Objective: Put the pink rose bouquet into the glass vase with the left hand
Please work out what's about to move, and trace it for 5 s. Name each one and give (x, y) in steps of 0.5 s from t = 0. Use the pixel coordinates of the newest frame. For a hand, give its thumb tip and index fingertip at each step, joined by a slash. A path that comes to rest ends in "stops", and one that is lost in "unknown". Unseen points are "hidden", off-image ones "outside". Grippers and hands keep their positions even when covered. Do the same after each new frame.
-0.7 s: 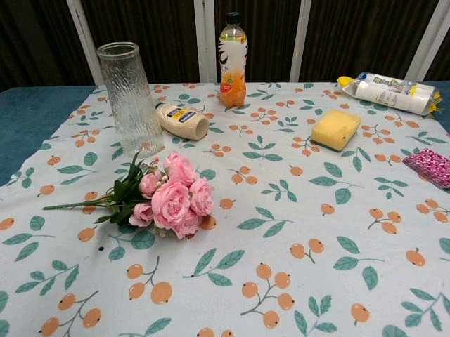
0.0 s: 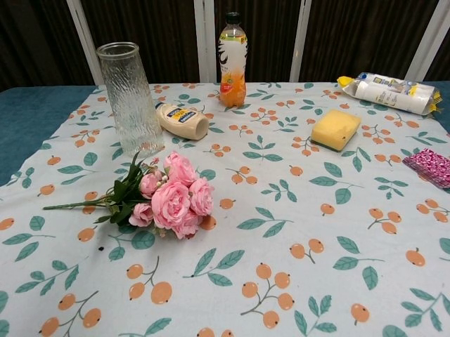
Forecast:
pink rose bouquet: (150, 197) (150, 197) (150, 197) (150, 197) (150, 199) (149, 195) (155, 175) (168, 93) (143, 29) (120, 15) (106, 12)
left robot hand: outside outside (53, 218)/(85, 145) (92, 222)/(119, 153) (134, 229)/(153, 164) (143, 222)/(158, 171) (151, 198)/(163, 151) (165, 121)/(162, 73) outside outside outside

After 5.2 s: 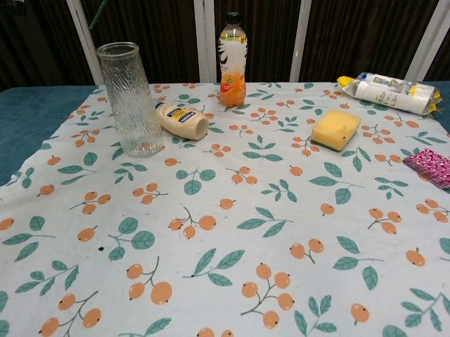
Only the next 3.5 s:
pink rose bouquet: (101, 10) (121, 14) (139, 18) (127, 14) (116, 25) (111, 27) stops

